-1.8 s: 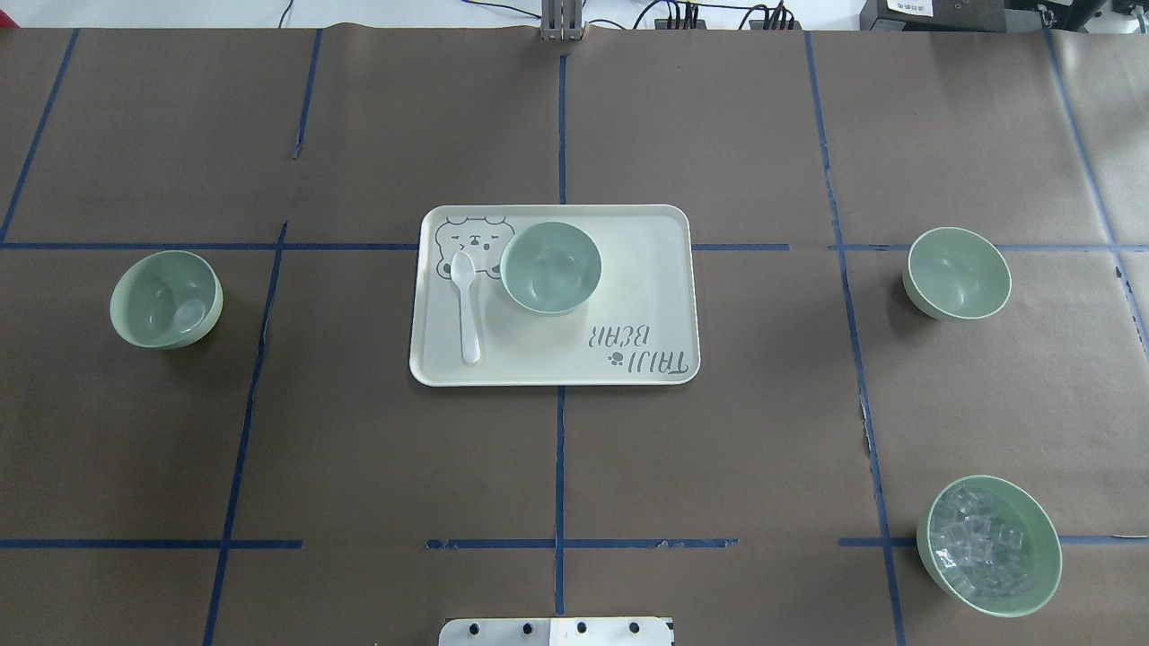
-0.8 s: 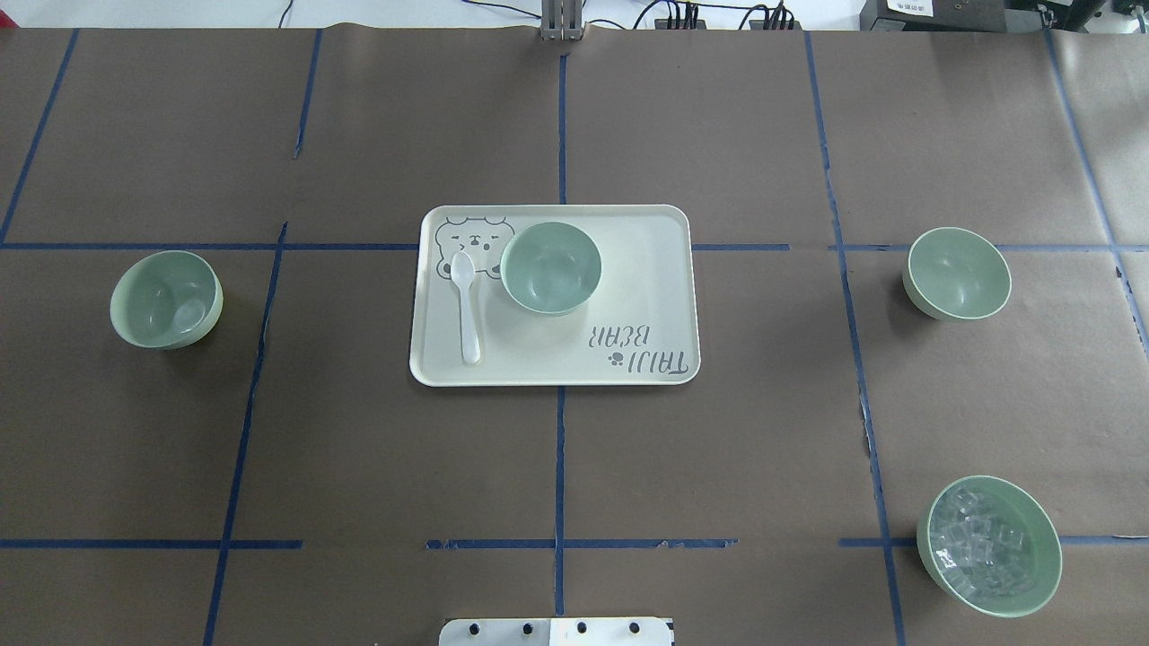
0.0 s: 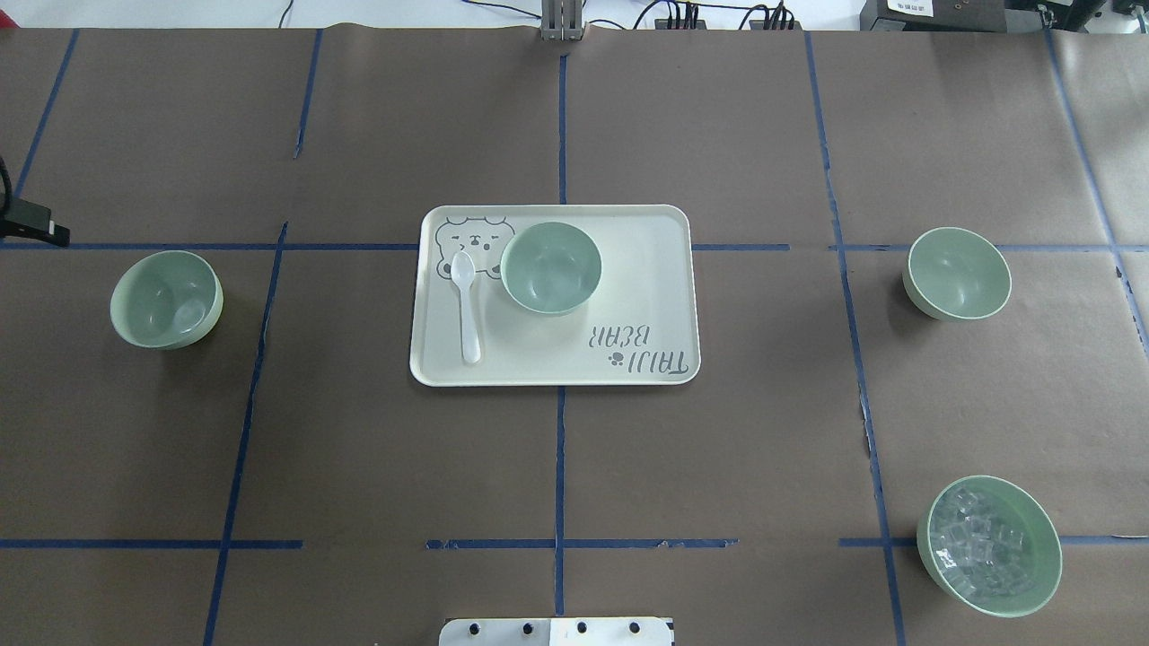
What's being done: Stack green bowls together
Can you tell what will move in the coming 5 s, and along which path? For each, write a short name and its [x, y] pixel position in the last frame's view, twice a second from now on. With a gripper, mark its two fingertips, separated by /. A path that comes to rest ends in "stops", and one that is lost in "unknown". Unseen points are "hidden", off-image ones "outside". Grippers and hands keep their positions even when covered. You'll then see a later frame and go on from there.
empty green bowl: [167, 300] [167, 300] [161, 295] [156, 289] [156, 259] [203, 155] [379, 162] [466, 170] [496, 174] [513, 186] [536, 206]
robot's left gripper: outside/[62, 237] [73, 292]/[137, 282] [93, 313]/[153, 306] [127, 312]/[143, 309] [94, 281]/[97, 280] [150, 179]/[153, 177] [349, 211]/[351, 208] [429, 216]/[432, 213] [457, 216]/[460, 214] [468, 230]/[470, 228] [498, 248]/[500, 246]
robot's right gripper: outside outside outside outside outside [1144, 196]/outside [1054, 217]/[1118, 223] [999, 255]/[1060, 258] [969, 283]/[1026, 284] [977, 290]/[995, 290] [990, 276]/[994, 276]

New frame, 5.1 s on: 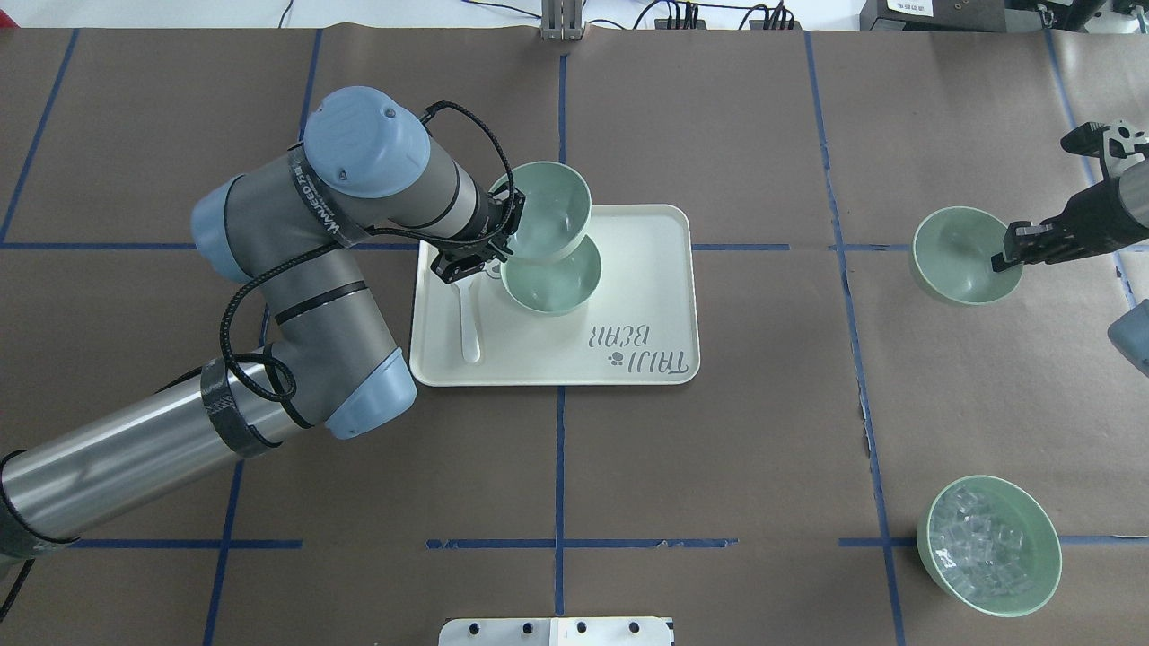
empty green bowl: [542, 212] [548, 225] [554, 238] [551, 255] stops
empty green bowl: [966, 255] [966, 241] [966, 227] [963, 219] [894, 199] [765, 185] [652, 205] [561, 220] [552, 230] [550, 245] [551, 253]
robot's left gripper: [502, 254]/[505, 251] [504, 263]/[507, 260] [515, 280]/[518, 277] [497, 289]/[520, 266] [441, 274]/[498, 230] [314, 193]/[387, 163] [171, 155]/[254, 145] [72, 156]/[157, 156] [51, 158]/[136, 160] [17, 153]/[103, 160] outside/[56, 165]
robot's right gripper: [993, 267]/[997, 267] [995, 246]/[998, 247] [994, 238]/[997, 238] [991, 230]/[994, 231] [954, 205]/[957, 206] [774, 209]/[777, 210] [646, 224]/[650, 225] [610, 238]/[614, 239] [601, 252]/[605, 253] [593, 249]/[607, 254] [590, 225]/[655, 245]

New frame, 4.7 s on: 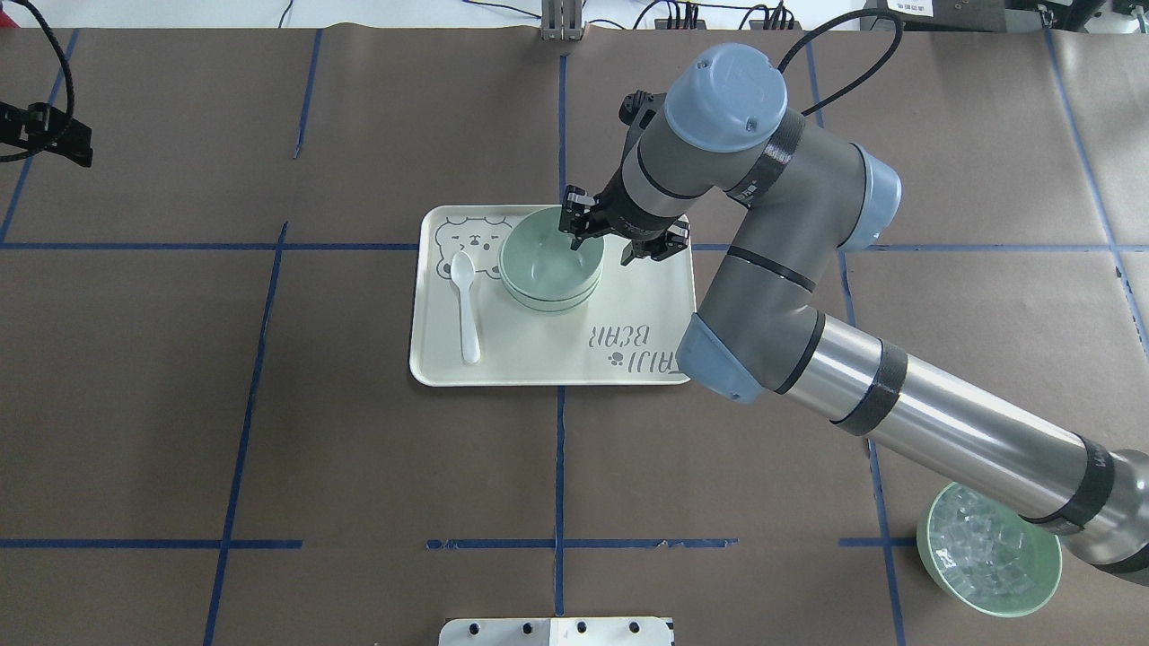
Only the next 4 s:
robot's left gripper: outside/[84, 159] outside/[30, 180] outside outside outside stops
robot's right gripper: [580, 243]/[621, 255] [648, 213]/[715, 231] [857, 221]/[929, 219] [1108, 238]/outside outside outside stops

